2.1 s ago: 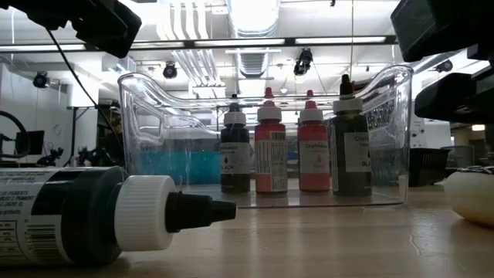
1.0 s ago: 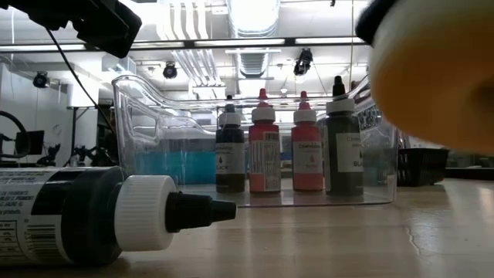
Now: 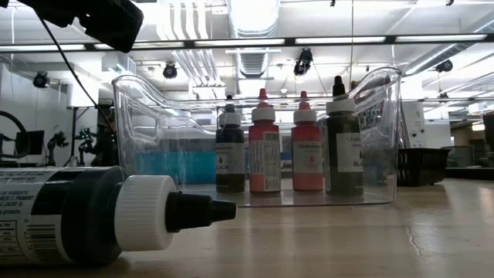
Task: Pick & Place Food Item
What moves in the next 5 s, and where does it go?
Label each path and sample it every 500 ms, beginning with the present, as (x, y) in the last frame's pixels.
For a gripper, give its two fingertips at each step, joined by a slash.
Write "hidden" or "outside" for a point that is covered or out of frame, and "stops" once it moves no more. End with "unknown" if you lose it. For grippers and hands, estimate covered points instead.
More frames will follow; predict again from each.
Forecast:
white frosted donut: hidden hidden (259, 19) (318, 11) (353, 4) (379, 5) (386, 25) (392, 43) (396, 61) (392, 86) (395, 123)
robot's right gripper: outside outside (248, 19)/(248, 19) (308, 1)/(308, 1) outside outside (387, 14)/(387, 14) (391, 37)/(391, 38) (393, 57)/(392, 57) (383, 85)/(383, 85) (386, 118)/(386, 118)

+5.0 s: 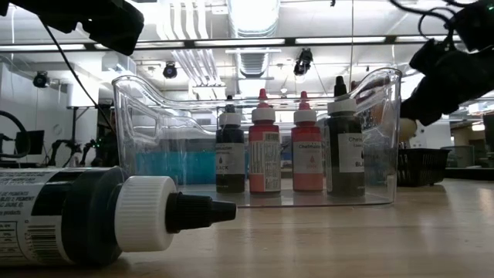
black plastic basket: (406, 167) (406, 167) (406, 167) (405, 167) (400, 167) (398, 167) (398, 167) (398, 167) (398, 167) (395, 167) (391, 167)
robot's right gripper: (386, 118)/(386, 118) (390, 139)/(390, 139) (393, 152)/(393, 152) (392, 152)/(392, 153) (390, 148)/(389, 153) (380, 131)/(380, 138) (376, 145)/(377, 148) (385, 141)/(384, 144) (386, 135)/(386, 136) (384, 141)/(385, 140) (381, 141)/(384, 138)

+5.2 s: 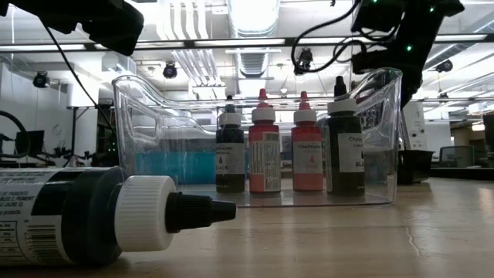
robot's right gripper: (377, 129)/(381, 128) (395, 117)/(394, 121) (433, 92)/(422, 105) (478, 88)/(446, 104) outside outside outside outside outside outside outside

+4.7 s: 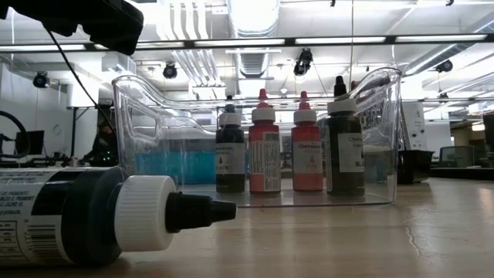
pale yellow round pastry: hidden hidden hidden (488, 14) hidden hidden (360, 18) (353, 63) (347, 84) hidden hidden
robot's right gripper: outside outside outside outside outside outside (347, 19)/(347, 19) (349, 65)/(349, 65) (350, 94)/(350, 94) (359, 110)/(359, 110) (370, 131)/(370, 131)

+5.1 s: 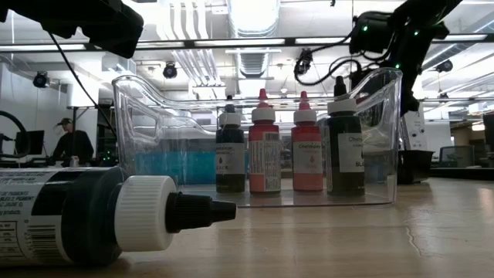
black plastic basket: (390, 167) (383, 167) (377, 167) stops
robot's left gripper: (139, 32)/(114, 19) (139, 32)/(114, 19) (139, 35)/(113, 22) (139, 35)/(113, 23) (138, 36)/(112, 24) (138, 38)/(112, 27) (138, 38)/(112, 26) (137, 38)/(111, 26) (92, 52)/(52, 33) (11, 73)/outside outside
robot's right gripper: (373, 137)/(373, 137) (366, 147)/(366, 147) (350, 138)/(351, 139) (359, 142)/(362, 143) (357, 141)/(362, 142) (355, 134)/(361, 136) (351, 125)/(357, 126) (337, 110)/(343, 113) (325, 74)/(328, 77) (347, 27)/(345, 36) outside/(373, 5)

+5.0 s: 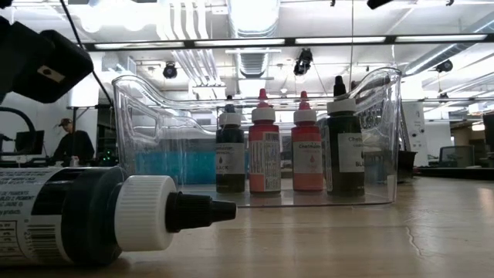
large black squeeze bottle: (81, 215) (81, 215) (81, 215) (80, 219) (94, 219) (100, 206) (107, 192) hidden hidden hidden hidden
robot's left gripper: outside outside outside (25, 193)/outside (14, 256)/outside (60, 238)/outside (69, 229)/(33, 237) (139, 95)/(120, 90) outside outside (206, 14)/(201, 6)
robot's right gripper: outside/(373, 5) (406, 32)/(387, 38) (432, 28)/(406, 35) (433, 29)/(406, 36) (433, 29)/(407, 36) (432, 29)/(407, 37) (432, 28)/(407, 37) (420, 20)/(398, 30) outside/(378, 5) outside outside

